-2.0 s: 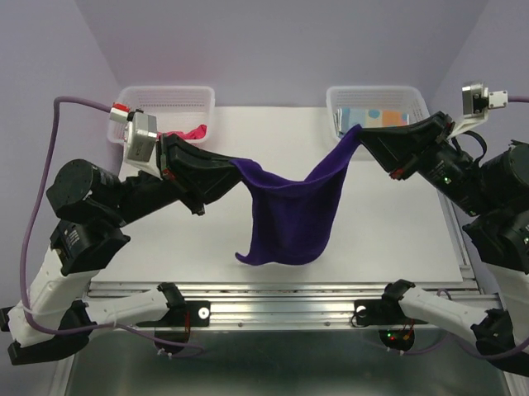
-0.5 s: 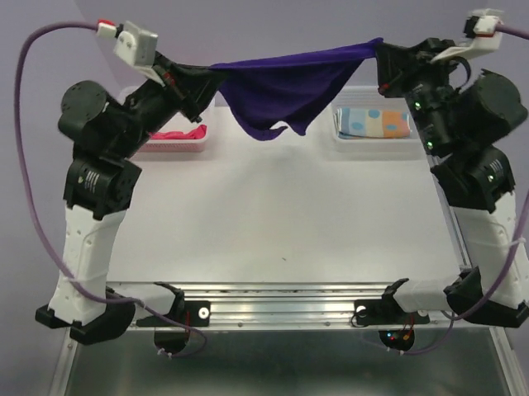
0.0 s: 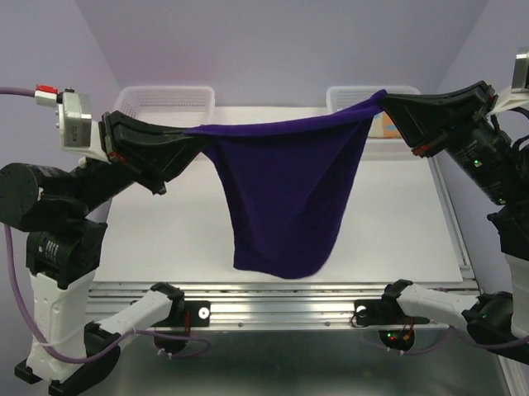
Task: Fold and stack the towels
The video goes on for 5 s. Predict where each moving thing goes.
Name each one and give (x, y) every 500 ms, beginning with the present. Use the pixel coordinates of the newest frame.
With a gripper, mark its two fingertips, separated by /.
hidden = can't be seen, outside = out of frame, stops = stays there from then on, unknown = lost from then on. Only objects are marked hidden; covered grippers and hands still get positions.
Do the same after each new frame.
purple towel: (289, 183) (294, 210) (288, 183) (279, 162) (280, 170) (283, 180) (284, 187) stops
robot's left gripper: (211, 131)/(211, 131) (235, 123)/(235, 123) (248, 104)/(248, 104) (242, 90)/(242, 90) (238, 125)/(238, 125) (236, 140)/(236, 140) (244, 172)/(244, 172) (250, 195)/(250, 195) (244, 213)/(259, 214) (234, 205)/(258, 205) (222, 169)/(246, 164)
robot's right gripper: (385, 90)/(385, 90) (373, 100)/(373, 100) (333, 100)/(333, 100) (321, 96)/(321, 96) (323, 103)/(323, 103) (327, 125)/(327, 125) (329, 151)/(329, 151) (331, 176)/(331, 176) (330, 190)/(333, 191) (327, 187)/(345, 189) (302, 150)/(325, 150)

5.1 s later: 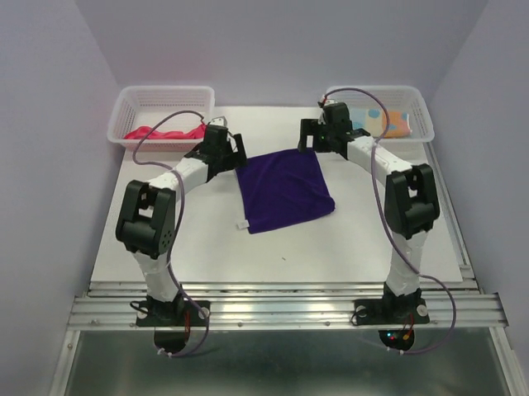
robot's left gripper: (223, 166)/(246, 161) (227, 166)/(242, 163) (238, 165)/(238, 165) (239, 166)/(239, 166) (239, 164)/(239, 164) (237, 164)/(237, 164) (237, 164)/(237, 164) (232, 157)/(232, 157) (233, 168)/(233, 168) (240, 183)/(240, 183) (240, 199)/(240, 199)
robot's right gripper: (298, 147)/(321, 147) (297, 149)/(317, 148) (301, 151)/(316, 150) (304, 158)/(316, 158) (305, 151)/(315, 151) (308, 152)/(316, 152) (312, 152)/(312, 152) (314, 148)/(314, 148) (315, 148)/(315, 148) (322, 159)/(322, 159) (330, 175)/(330, 175)

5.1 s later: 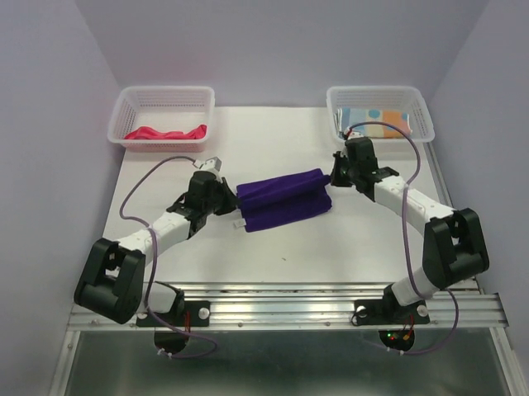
purple towel: (284, 200) (284, 203) (284, 203) (284, 203) (283, 200) (284, 179) (292, 154) (308, 136) (322, 118) (336, 107) (346, 109)
robot's left gripper: (240, 201)/(240, 201) (243, 218)/(243, 218) (227, 224)/(250, 218) (219, 220)/(242, 213) (217, 219)/(241, 212) (212, 221)/(235, 213) (210, 218)/(234, 210) (212, 213)/(237, 205) (214, 212)/(239, 204) (216, 210)/(241, 202) (219, 208)/(244, 201)
robot's right gripper: (331, 177)/(331, 177) (333, 199)/(333, 199) (322, 202)/(344, 205) (313, 194)/(333, 196) (317, 195)/(318, 195) (307, 153)/(308, 152) (310, 123)/(311, 122) (334, 102)/(335, 102) (347, 88)/(349, 88) (368, 79)/(370, 79) (384, 94)/(386, 94)

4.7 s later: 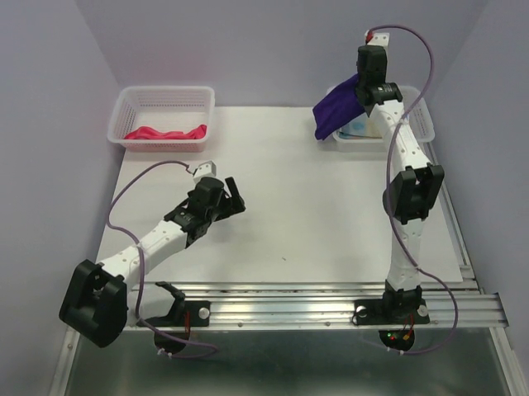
purple towel: (341, 106) (349, 110) (353, 112) (354, 113) (361, 118) (367, 121) (369, 122) (372, 123) (377, 124) stops
robot's left gripper: (218, 208)/(242, 201) (220, 206)/(244, 200) (221, 198)/(245, 193) (217, 194)/(242, 189) (216, 195)/(241, 189) (217, 195)/(241, 189) (217, 195)/(241, 189) (217, 195)/(242, 189) (219, 196)/(244, 191) (213, 170)/(239, 162) (165, 115)/(188, 102)
robot's right gripper: (376, 82)/(377, 82) (389, 93)/(390, 94) (390, 101)/(391, 101) (392, 102)/(393, 103) (397, 111)/(399, 111) (403, 114)/(404, 114) (407, 111)/(408, 111) (409, 116)/(410, 116) (401, 117)/(424, 120) (389, 109)/(415, 113) (362, 136)/(387, 145)

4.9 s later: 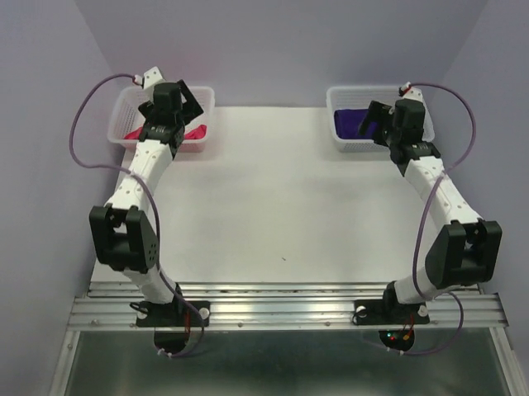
pink towel: (166, 134) (166, 134) (165, 138) (166, 138) (170, 136) (177, 114) (203, 92) (235, 121) (258, 157) (277, 186) (277, 186)
robot's left gripper: (169, 120)/(193, 105) (169, 130)/(192, 120) (173, 141)/(195, 133) (176, 144)/(194, 137) (186, 137)/(186, 137) (173, 82)/(173, 82) (207, 42)/(207, 42) (264, 52)/(264, 52) (279, 84)/(279, 84) (258, 123)/(280, 119) (193, 177)/(216, 163)
robot's right gripper: (362, 125)/(388, 133) (358, 169)/(381, 180) (357, 173)/(380, 184) (356, 175)/(379, 186) (357, 173)/(380, 184) (357, 173)/(380, 184) (355, 168)/(377, 179) (362, 162)/(385, 173) (364, 167)/(387, 178) (327, 191)/(351, 196) (249, 238)/(275, 228)

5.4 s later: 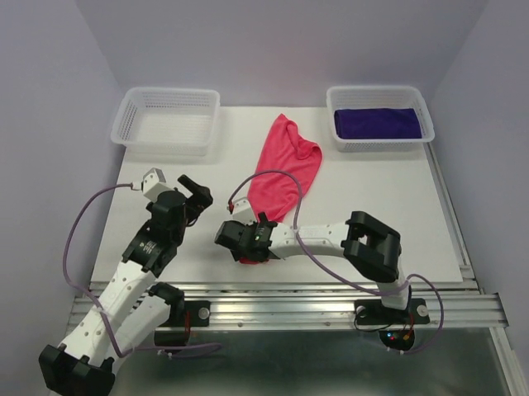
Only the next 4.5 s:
pink towel: (277, 186) (277, 186) (277, 186) (277, 186) (277, 186) (278, 186) (296, 191) (308, 195) stops
robot's left gripper: (186, 205)/(207, 189) (188, 206)/(209, 190) (191, 205)/(213, 190) (195, 205)/(215, 190) (195, 205)/(216, 191) (199, 206)/(220, 193) (212, 209)/(233, 198) (249, 241)/(271, 240) (292, 250)/(316, 254) (290, 257)/(311, 261)
robot's right gripper: (242, 245)/(264, 236) (244, 243)/(265, 236) (240, 238)/(257, 234) (247, 242)/(261, 240) (255, 240)/(255, 240) (271, 229)/(271, 229) (355, 215)/(355, 215) stops

